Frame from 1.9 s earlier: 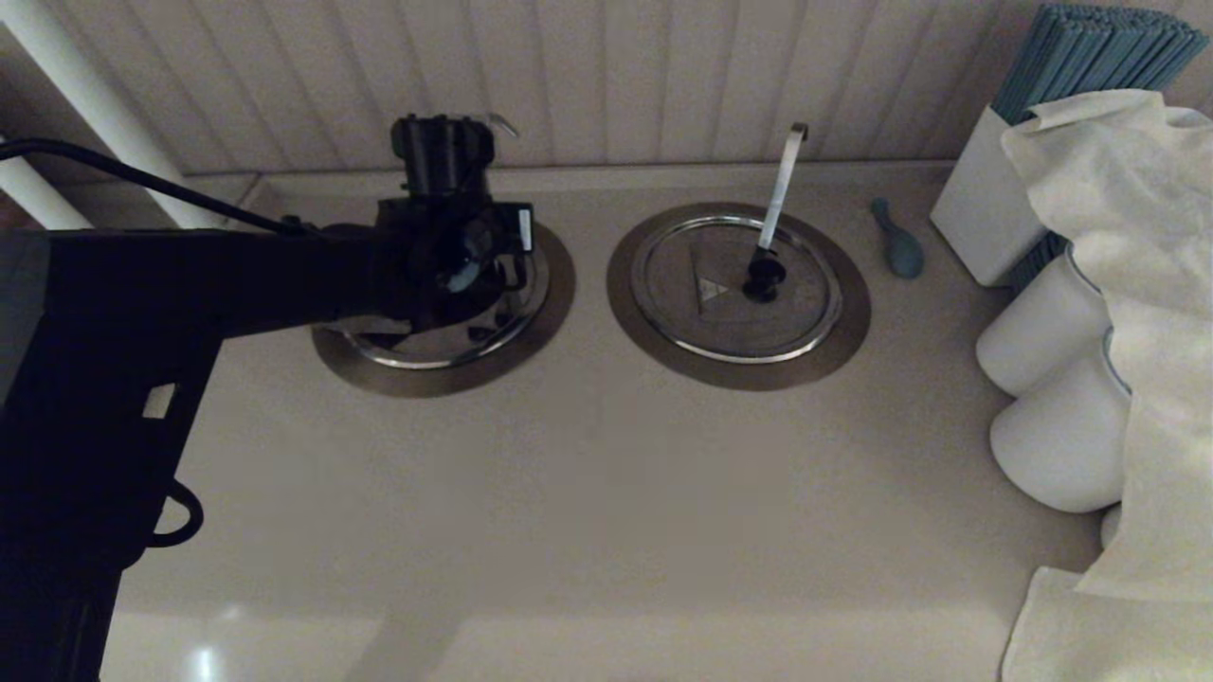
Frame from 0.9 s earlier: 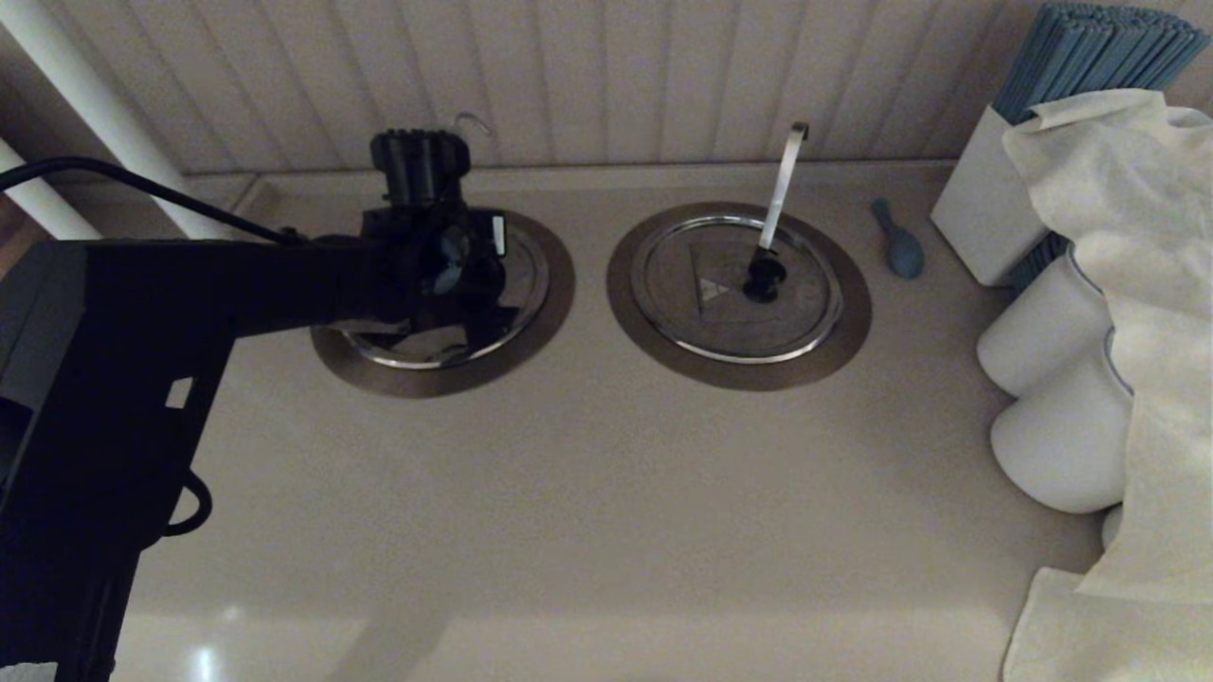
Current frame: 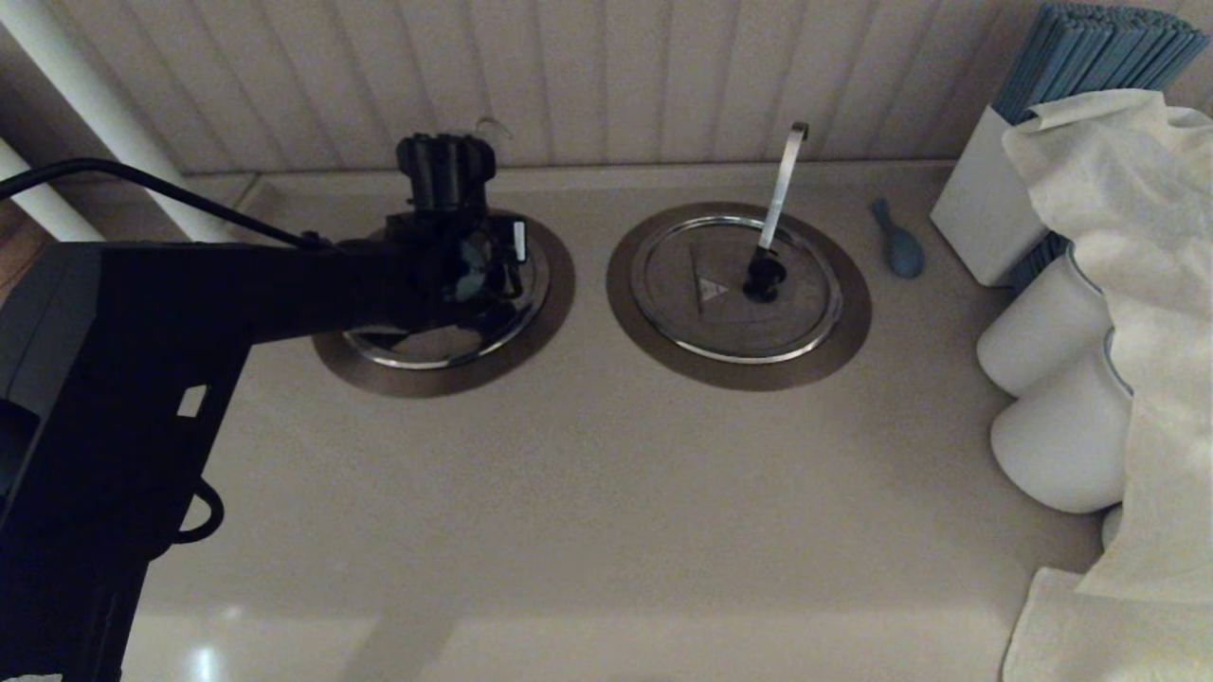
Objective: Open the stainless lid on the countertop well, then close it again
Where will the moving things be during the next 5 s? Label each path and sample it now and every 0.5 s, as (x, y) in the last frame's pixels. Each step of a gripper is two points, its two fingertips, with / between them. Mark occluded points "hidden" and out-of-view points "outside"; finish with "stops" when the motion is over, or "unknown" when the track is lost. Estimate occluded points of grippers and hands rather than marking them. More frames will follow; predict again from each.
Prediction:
robot's left gripper: (482, 225)/(487, 225) (469, 224)/(489, 224) (438, 210)/(500, 211) (313, 130)/(406, 124) (297, 202)/(393, 189) (228, 262)/(337, 266) (245, 268)/(348, 263) (215, 299)/(304, 258) (248, 313)/(322, 263) (259, 326)/(332, 278) (272, 319)/(340, 269)

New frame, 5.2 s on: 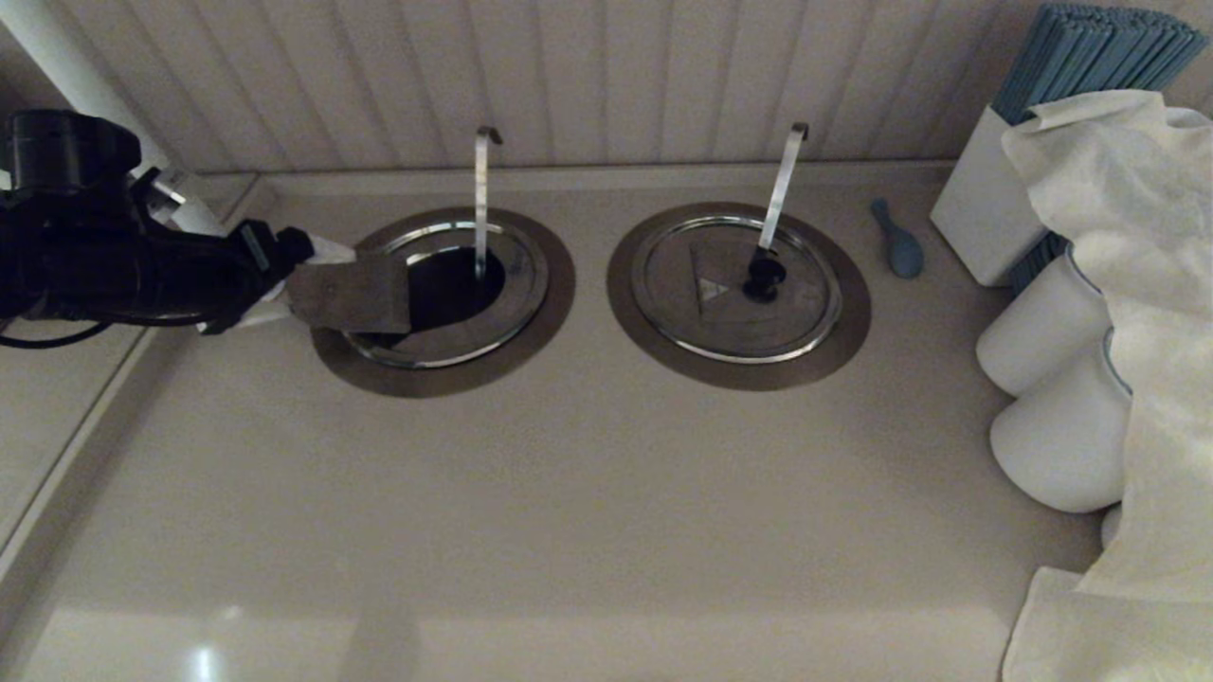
robot's left gripper: (282, 311)/(348, 259) (301, 305)/(368, 255) (319, 285)/(392, 234) (371, 300)/(449, 256) (402, 289)/(483, 250) (239, 235)/(310, 170) (231, 278)/(300, 225) (231, 284)/(299, 233) (239, 300)/(306, 250) (264, 302)/(328, 255) (300, 303)/(361, 254)

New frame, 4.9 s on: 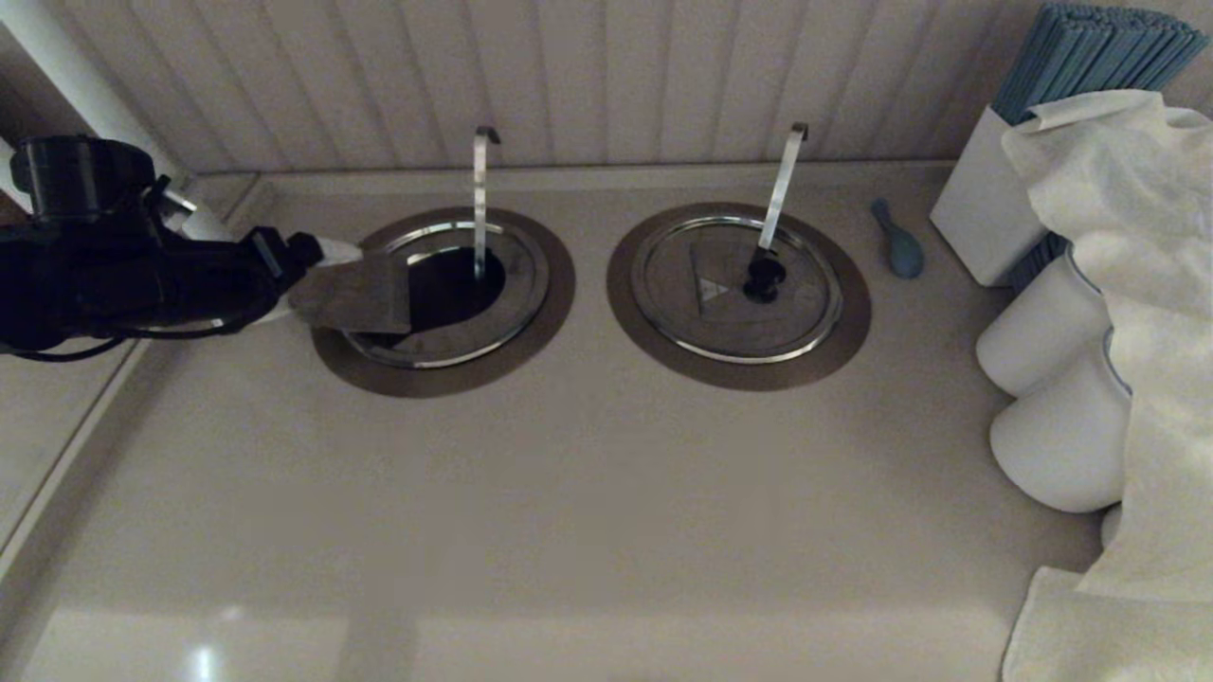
stainless hinged lid flap: (352, 292) (354, 288) (365, 278) (385, 277) (408, 279) (454, 286) stops
robot's left gripper: (291, 304)/(352, 256) (305, 294)/(366, 245) (320, 272)/(380, 219) (351, 273)/(416, 222) (391, 268)/(457, 223) (405, 269)/(473, 225) (317, 219)/(413, 193) (94, 243)/(182, 230) outside outside outside

